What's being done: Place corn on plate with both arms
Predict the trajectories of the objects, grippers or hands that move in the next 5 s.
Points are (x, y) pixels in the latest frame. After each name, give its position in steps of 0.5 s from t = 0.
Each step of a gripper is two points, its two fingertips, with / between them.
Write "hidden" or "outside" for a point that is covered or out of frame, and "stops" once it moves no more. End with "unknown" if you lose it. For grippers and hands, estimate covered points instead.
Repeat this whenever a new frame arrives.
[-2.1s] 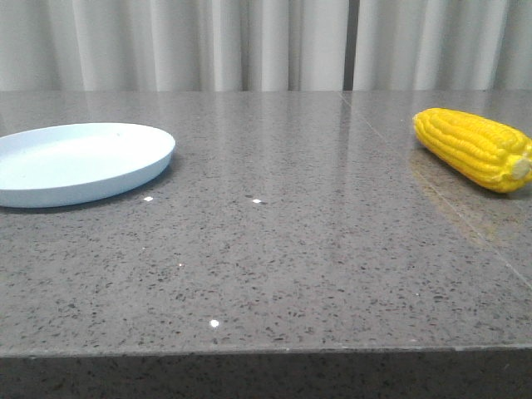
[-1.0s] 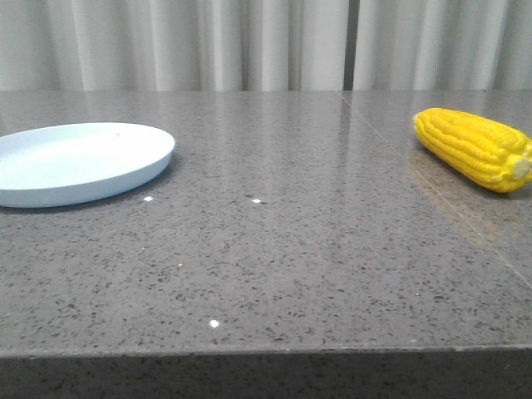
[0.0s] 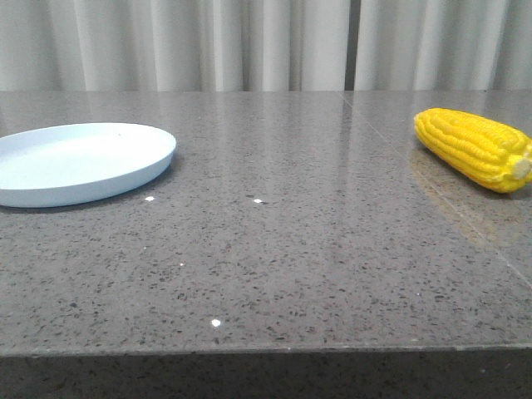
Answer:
light blue plate: (73, 164) (73, 164) (73, 164) (73, 164) (74, 163) (135, 99) (195, 104) (230, 171) stops
robot's left gripper: outside outside outside outside outside outside (115, 74)/(116, 73) (124, 124)/(157, 113) outside outside outside

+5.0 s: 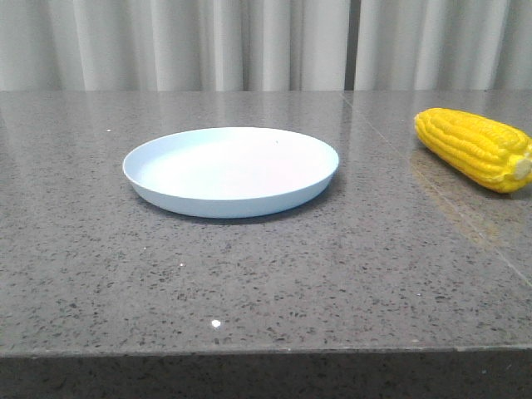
yellow corn cob: (476, 149) (476, 149) (476, 149) (460, 128) (433, 93) (405, 58) (292, 125) (263, 146) (233, 150) (210, 150) (209, 150)
robot's right gripper: outside outside outside (441, 117)/(502, 126) (444, 128)/(484, 135) (396, 35)/(438, 47) (251, 108)/(294, 118) (242, 130)/(284, 142) (235, 83)/(293, 104) (409, 26)/(412, 27) outside

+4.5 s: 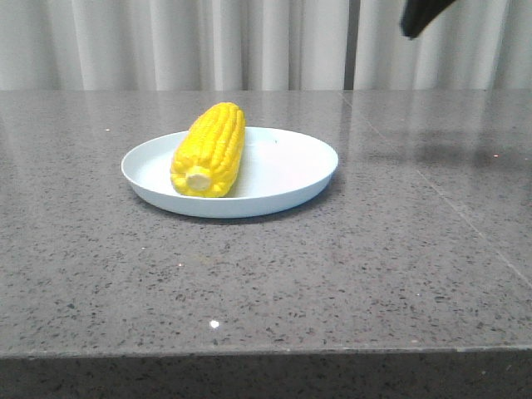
robot's right gripper: (413, 26)/(414, 26) outside outside outside outside outside outside outside outside outside outside

